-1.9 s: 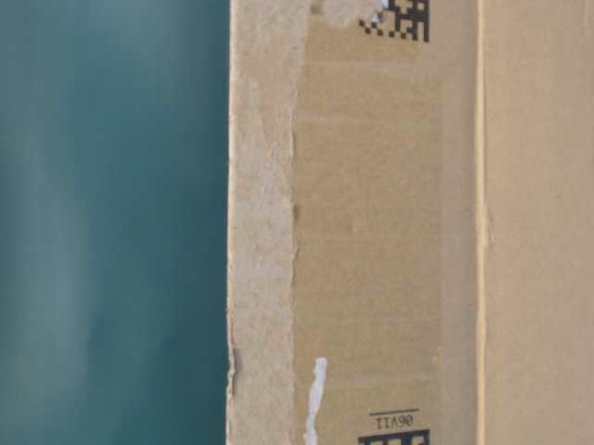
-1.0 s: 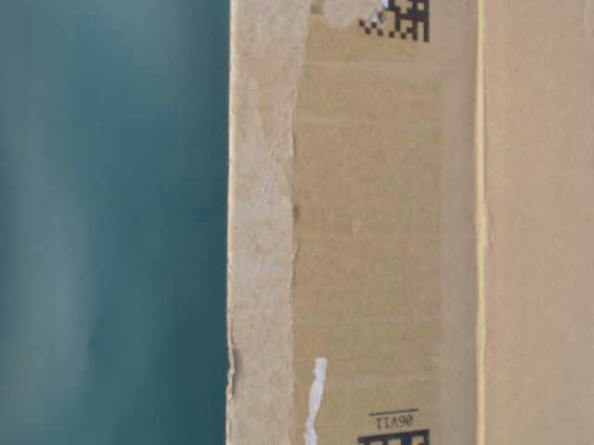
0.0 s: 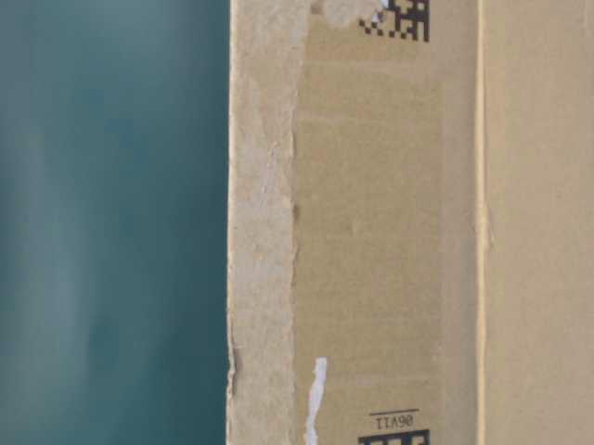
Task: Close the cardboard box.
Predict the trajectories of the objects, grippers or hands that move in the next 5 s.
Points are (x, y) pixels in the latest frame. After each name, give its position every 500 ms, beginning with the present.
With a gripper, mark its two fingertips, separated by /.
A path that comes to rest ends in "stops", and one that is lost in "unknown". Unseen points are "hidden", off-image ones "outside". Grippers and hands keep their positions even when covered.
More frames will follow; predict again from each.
cardboard box: (412, 222) (412, 222) (412, 222) (412, 222) (412, 222) (412, 222) (412, 222) (412, 222) (412, 222) (412, 222) (427, 222)
left gripper: outside outside outside outside (342, 219)/(336, 217) (371, 192)/(366, 189) (385, 187)/(380, 185) stops
right gripper: outside (255, 28)/(260, 23) (366, 125)/(371, 120) (380, 130)/(385, 125) (381, 130)/(385, 125) (381, 130)/(385, 125) (381, 130)/(385, 125) (253, 98)/(261, 93) outside outside (275, 32)/(291, 28)

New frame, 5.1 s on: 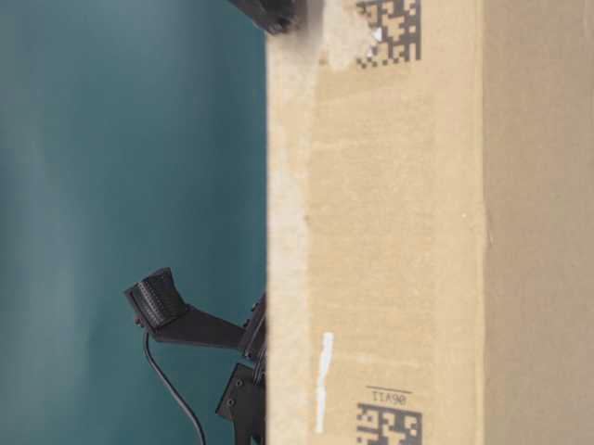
cardboard box: (431, 222) (463, 224) (463, 224) (451, 226) (451, 226) (449, 226) (438, 227) (444, 227) (473, 226) (484, 225) (484, 225)
left gripper: (385, 185)/(378, 182) (385, 185)/(378, 182) (387, 185)/(380, 182) (242, 196)/(233, 191) (273, 218)/(267, 214) (297, 234)/(292, 229) (285, 220)/(280, 214) (307, 218)/(301, 211) (375, 233)/(369, 224) (402, 242)/(397, 233) (405, 247)/(399, 238)
right gripper: (275, 32)/(291, 28) (407, 61)/(419, 57) (418, 69)/(431, 62) (417, 70)/(430, 64) (416, 71)/(430, 64) (416, 71)/(430, 65) (416, 72)/(430, 65) (417, 72)/(431, 65) (417, 72)/(431, 66) (406, 81)/(419, 75) (395, 89)/(407, 83)

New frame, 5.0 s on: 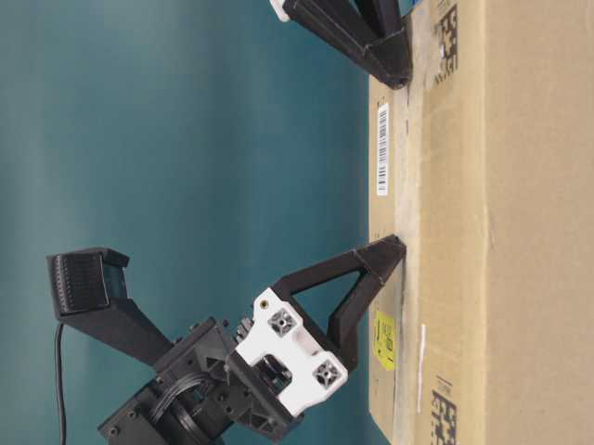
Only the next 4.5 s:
left gripper: (405, 247)/(399, 238) (407, 247)/(401, 238) (388, 272)/(379, 262) (377, 352)/(364, 344) (376, 400)/(361, 393) (389, 402)/(376, 396) (402, 405)/(390, 399) (407, 406)/(395, 400) stops

